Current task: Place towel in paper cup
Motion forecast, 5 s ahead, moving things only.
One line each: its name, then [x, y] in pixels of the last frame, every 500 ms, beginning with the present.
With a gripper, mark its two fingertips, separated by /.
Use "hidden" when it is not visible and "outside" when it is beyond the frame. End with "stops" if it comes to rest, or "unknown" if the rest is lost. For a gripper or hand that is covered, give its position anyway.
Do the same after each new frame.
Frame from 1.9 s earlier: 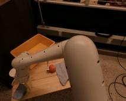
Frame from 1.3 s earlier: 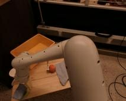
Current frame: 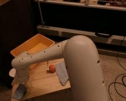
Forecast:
robot's right gripper: [28, 90]/[12, 86] [29, 90]/[13, 86] [42, 89]/[28, 82] [58, 90]/[47, 79] [65, 91]/[55, 79] [65, 90]/[56, 77] [72, 77]/[62, 66] [75, 73]/[66, 62] [74, 72]/[64, 63] [72, 72]/[60, 65] [70, 75]/[59, 68]

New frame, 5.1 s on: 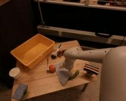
light gray towel: [63, 73] [62, 73] [62, 73] [62, 74] [60, 72] [56, 70] [49, 71] [42, 70] [34, 70] [26, 72] [21, 75]
robot's right gripper: [70, 75]/[59, 68] [70, 75]/[59, 69] [66, 75]/[59, 72] [63, 73]/[62, 73] [61, 71]/[60, 71] [58, 67]/[57, 67] [51, 68]/[50, 68] [44, 65]/[43, 65] [35, 66]/[34, 65] [24, 68]/[23, 68] [20, 71]/[19, 71]

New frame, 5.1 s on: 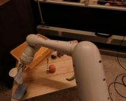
light gray towel: [19, 76] [16, 78] [18, 76] [16, 74] [15, 72] [14, 72] [13, 75] [12, 76] [12, 78] stops
robot's right gripper: [19, 73]/[18, 72] [15, 76]/[14, 75] [18, 71]/[17, 71] [16, 70]/[15, 70] [16, 68]/[15, 68] [15, 67]/[14, 66] [14, 71]/[13, 70] [12, 72]/[11, 72] [12, 74]/[11, 74] [12, 74]/[10, 74] [11, 75]/[10, 75]

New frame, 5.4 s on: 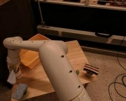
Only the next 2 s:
robot's right gripper: [13, 73]/[11, 73] [14, 73]/[13, 73] [15, 73]/[13, 73] [19, 73]/[8, 73] [21, 73]/[4, 73]

